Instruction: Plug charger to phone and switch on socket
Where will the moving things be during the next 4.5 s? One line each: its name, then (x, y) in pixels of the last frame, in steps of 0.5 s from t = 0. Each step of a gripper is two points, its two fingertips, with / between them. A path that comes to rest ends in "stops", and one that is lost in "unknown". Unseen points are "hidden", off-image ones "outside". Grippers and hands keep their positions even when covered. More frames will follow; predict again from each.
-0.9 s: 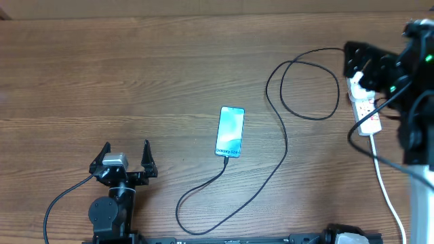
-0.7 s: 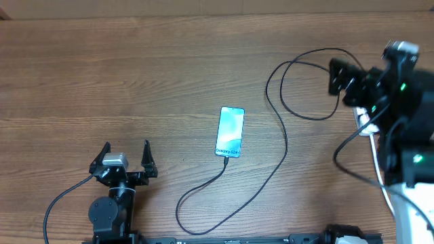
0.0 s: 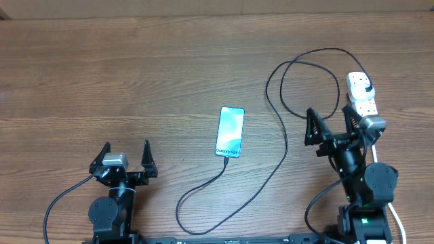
robot's right gripper: (310, 111)/(343, 107) (310, 126)/(343, 121) (307, 137)/(338, 133) (308, 137)/(339, 135) (310, 137)/(344, 135) (305, 139)/(341, 134) stops

